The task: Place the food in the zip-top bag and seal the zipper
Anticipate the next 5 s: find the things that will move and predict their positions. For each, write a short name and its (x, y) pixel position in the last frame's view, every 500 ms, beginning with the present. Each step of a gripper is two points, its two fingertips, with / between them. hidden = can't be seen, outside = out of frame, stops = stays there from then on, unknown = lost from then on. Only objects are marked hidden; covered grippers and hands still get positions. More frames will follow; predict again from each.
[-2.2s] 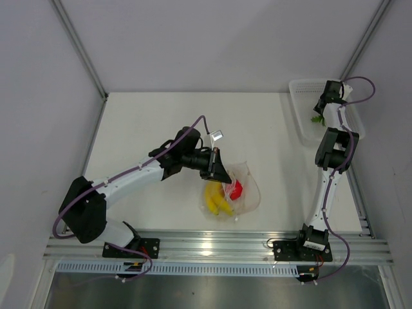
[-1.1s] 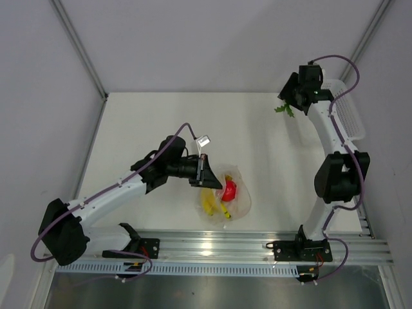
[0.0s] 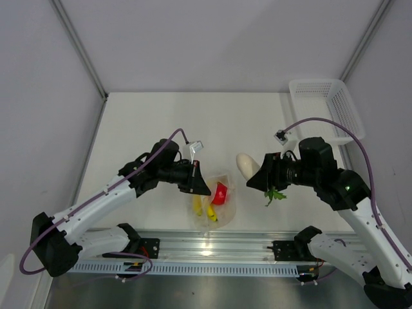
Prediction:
clear zip-top bag: (213, 201) (214, 199) (217, 200) (220, 206) (225, 208) (225, 205) (224, 195) (223, 187) (226, 190) (235, 194) (241, 198)
white radish with green leaves: (256, 176) (246, 200) (238, 209) (231, 206) (230, 208) (231, 207) (228, 198) (225, 190) (224, 191) (222, 192) (226, 196)
yellow banana bunch: (204, 205) (205, 204) (208, 204) (211, 211) (213, 215) (215, 214) (215, 209) (214, 204) (221, 203) (237, 203) (252, 207)
red round fruit: (219, 194) (219, 193) (220, 197) (222, 203) (226, 198) (226, 197) (223, 190) (220, 183) (221, 182) hidden hidden
robot's left gripper: (210, 193)/(210, 193) (212, 192)/(212, 192) (218, 189)/(218, 189) (220, 191)/(220, 191) (221, 192)/(221, 192) (222, 192)/(222, 192) (218, 180)/(218, 180) (217, 175)/(217, 175) (218, 175)/(218, 175) (206, 179)/(212, 177) (166, 176)/(182, 172)
robot's right gripper: (248, 183)/(258, 180) (237, 215)/(245, 212) (232, 218)/(243, 221) (221, 200)/(235, 204) (222, 195)/(243, 197) (242, 191)/(259, 188) (251, 211)/(259, 206) (235, 214)/(244, 209) (235, 203)/(240, 202) (239, 190)/(239, 190) (240, 184)/(240, 184)

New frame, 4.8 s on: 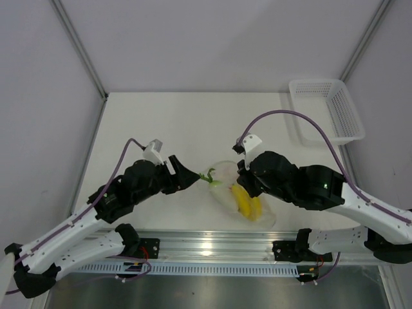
clear zip-top bag: (239, 196) (240, 202) (241, 204) (241, 205) (241, 206) (239, 204) (222, 197) (214, 196) (217, 200) (221, 213) (221, 222)
white radish with green leaves: (221, 192) (229, 194) (233, 196) (234, 198) (233, 199) (230, 201) (214, 198) (208, 199) (210, 204) (213, 219) (213, 228)
yellow banana bunch: (247, 203) (250, 213) (248, 217) (248, 219) (248, 219) (247, 216) (233, 202) (226, 200) (225, 210) (229, 221) (232, 228)
red round fruit: hidden (245, 193) (245, 194) (244, 195) (243, 195) (238, 194) (218, 189) (210, 189) (215, 192) (214, 205) (214, 212)
robot's left gripper: (184, 180)/(199, 175) (170, 174)/(184, 173) (197, 172)/(209, 172) (215, 165)/(226, 165) (221, 172)/(225, 172) (221, 170)/(221, 170) (190, 180)/(190, 180) (172, 183)/(178, 183) (182, 163)/(196, 182) (222, 182)/(221, 214) (240, 196)/(232, 225)
robot's right gripper: (240, 178)/(240, 178) (241, 192)/(241, 192) (244, 202)/(244, 202) (243, 204)/(244, 204) (243, 204)/(244, 204) (246, 202)/(246, 202) (245, 193)/(246, 192) (237, 201)/(237, 201) (234, 209)/(234, 209) (234, 216)/(234, 215) (236, 221)/(236, 220)

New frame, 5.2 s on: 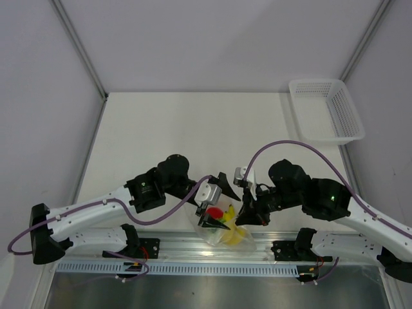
clear zip-top bag: (220, 224) (220, 225) (220, 223) (219, 223) (217, 223) (215, 223) (214, 223) (213, 224) (212, 224) (212, 224) (214, 222)
white radish with green leaves: (213, 230) (212, 230) (210, 229) (208, 229) (207, 229) (205, 229) (204, 230) (203, 231) (203, 231) (204, 231) (209, 230)
yellow banana bunch: (232, 229) (232, 230) (232, 226) (231, 224) (229, 224) (227, 224) (225, 223) (224, 223) (223, 223) (223, 222) (226, 219)
red round fruit: (214, 214) (215, 216) (216, 218) (215, 219) (214, 220) (212, 220) (210, 220) (207, 219) (203, 218) (204, 217) (210, 216)
robot's left gripper: (241, 202)/(231, 228) (239, 205)/(234, 222) (230, 207)/(229, 215) (225, 211)/(225, 211) (224, 210)/(224, 210) (222, 210)/(222, 210) (221, 211)/(221, 211) (212, 191)/(215, 208) (223, 190)/(226, 207) (226, 201)/(226, 202) (230, 198)/(230, 198)
robot's right gripper: (236, 221)/(236, 220) (236, 219)/(236, 219) (234, 213)/(234, 213) (232, 205)/(247, 187) (230, 209)/(236, 199) (230, 213)/(233, 205) (227, 208)/(227, 208) (222, 201)/(222, 201) (220, 207)/(220, 207) (221, 206)/(221, 206) (229, 197)/(229, 197)

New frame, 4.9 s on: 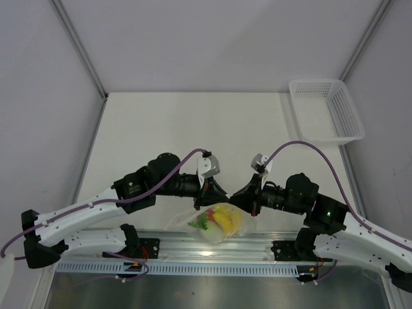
clear zip-top bag: (214, 221) (213, 224) (213, 224) (214, 223) (214, 219) (210, 216) (207, 218) (205, 223) (208, 226) stops
white radish with green leaves: (209, 229) (209, 232) (209, 231) (209, 229) (209, 227) (210, 223) (210, 224) (207, 229) (202, 233) stops
yellow banana bunch: (226, 219) (227, 220) (228, 220) (227, 220) (227, 216) (226, 211) (225, 210) (223, 217) (223, 224) stops
red round fruit: (210, 216) (212, 219) (212, 219) (211, 218) (211, 214) (206, 212) (204, 214) (203, 217) stops
robot's left gripper: (229, 198)/(229, 199) (229, 198)/(229, 199) (227, 204)/(227, 204) (227, 198)/(227, 199) (226, 197)/(226, 198) (226, 191)/(226, 191) (221, 195)/(221, 195) (221, 199)/(221, 200) (222, 205)/(222, 205) stops
robot's right gripper: (227, 198)/(227, 198) (230, 195)/(231, 195) (224, 212)/(225, 205) (223, 204)/(223, 204) (221, 199)/(221, 199) (230, 180)/(230, 180) (226, 192)/(235, 178) (223, 210)/(227, 193) (224, 208)/(226, 191) (221, 210)/(222, 203) (218, 212)/(218, 212)

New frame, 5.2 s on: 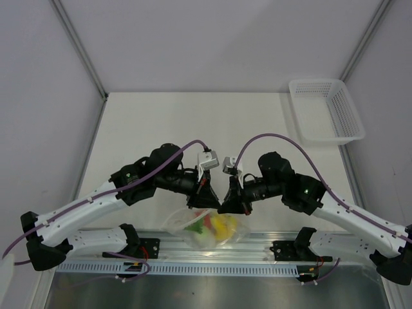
clear zip-top bag: (208, 227) (209, 220) (208, 219) (206, 223) (206, 222) (207, 221) (207, 219) (205, 208) (209, 207) (212, 203) (217, 201)
white radish with green leaves: (202, 234) (210, 227) (214, 225) (212, 228) (211, 228) (209, 228) (208, 226) (206, 215) (209, 216) (211, 210) (216, 208)
yellow banana bunch: (223, 226) (224, 213) (225, 209) (225, 213) (224, 213) (224, 214) (223, 214) (216, 209) (219, 211) (221, 206) (225, 208)
red round fruit: (204, 219) (205, 215) (206, 214) (206, 216) (206, 215) (206, 214) (204, 213) (193, 211) (195, 213) (196, 207) (201, 206)
robot's left gripper: (221, 205)/(221, 206) (223, 195)/(223, 196) (220, 197)/(220, 197) (219, 203)/(219, 203) (218, 207)/(218, 207) (218, 207)/(218, 207) (217, 199)/(217, 199) (210, 195)/(210, 195) (204, 197)/(204, 197) (199, 198)/(199, 198) (194, 200)/(194, 200)
robot's right gripper: (217, 211)/(217, 211) (227, 188)/(227, 188) (222, 195)/(227, 188) (223, 206)/(226, 197) (220, 206)/(221, 202) (221, 204)/(221, 204) (222, 191)/(222, 191) (233, 176)/(233, 176) (239, 176)/(239, 176) (246, 174)/(246, 174) (247, 172)/(247, 172)

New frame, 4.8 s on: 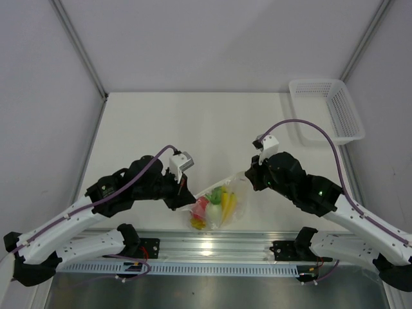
clear zip-top bag: (216, 201) (218, 201) (220, 200) (220, 200) (218, 200) (218, 186) (222, 158) (222, 155) stops
white radish with green leaves: (214, 209) (219, 206) (222, 205) (222, 204) (219, 204) (217, 190) (224, 154) (224, 148) stops
yellow banana bunch: (224, 207) (227, 208) (229, 207) (230, 207) (228, 208) (226, 201) (231, 172) (231, 168) stops
red round fruit: (200, 207) (201, 205) (203, 204) (204, 205) (202, 205) (205, 196) (211, 167) (211, 162) stops
robot's left gripper: (195, 199)/(195, 199) (191, 199)/(191, 199) (189, 199)/(189, 199) (186, 201)/(186, 201) (180, 194)/(186, 198) (150, 176)/(170, 183) (156, 183)/(174, 192) (162, 183)/(180, 192) (163, 186)/(179, 193) (173, 185)/(187, 192) (183, 188)/(194, 197)
robot's right gripper: (247, 172)/(247, 172) (250, 170)/(250, 170) (252, 169)/(252, 169) (252, 169)/(252, 169) (249, 170)/(249, 170) (242, 150)/(242, 150) (243, 126)/(243, 126) (240, 126)/(247, 126) (244, 131)/(265, 132) (248, 171)/(270, 172) (249, 188)/(271, 193)

